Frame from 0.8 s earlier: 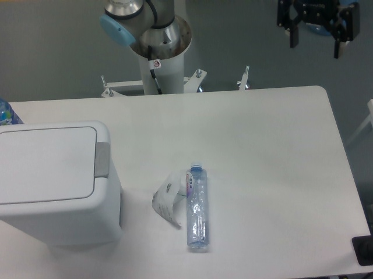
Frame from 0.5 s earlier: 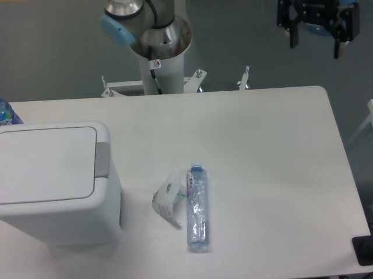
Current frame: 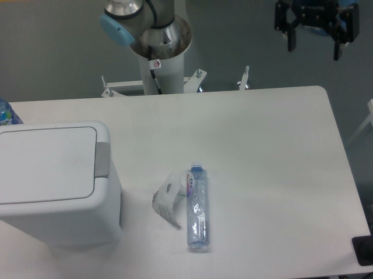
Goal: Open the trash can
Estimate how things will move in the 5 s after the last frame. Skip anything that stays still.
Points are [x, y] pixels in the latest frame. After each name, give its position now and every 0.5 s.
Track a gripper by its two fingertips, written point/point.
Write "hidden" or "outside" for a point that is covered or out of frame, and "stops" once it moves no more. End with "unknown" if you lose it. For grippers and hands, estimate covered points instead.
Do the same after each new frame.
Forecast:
gripper: [337, 56]/[295, 48] [322, 72]/[274, 72] [281, 102]/[233, 109] [231, 124]/[183, 132] [216, 130]/[167, 139] [196, 139]/[148, 147] [181, 146]/[134, 153] [168, 155]/[123, 160] [160, 158]/[115, 162] [156, 159]/[111, 163] [155, 160]/[110, 163]

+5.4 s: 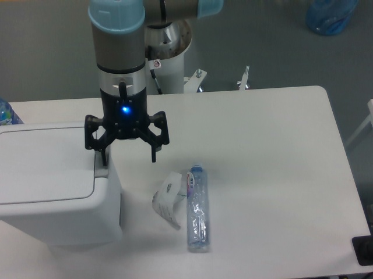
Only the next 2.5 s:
white trash can lid: [46, 165] [46, 165] [46, 165] [17, 146] [4, 157] [4, 163]
gripper: [152, 160]/[107, 163] [152, 160]/[107, 163] [152, 160]/[107, 164] [153, 161]/[108, 165] [152, 161]/[107, 165] [200, 153]/[153, 159]

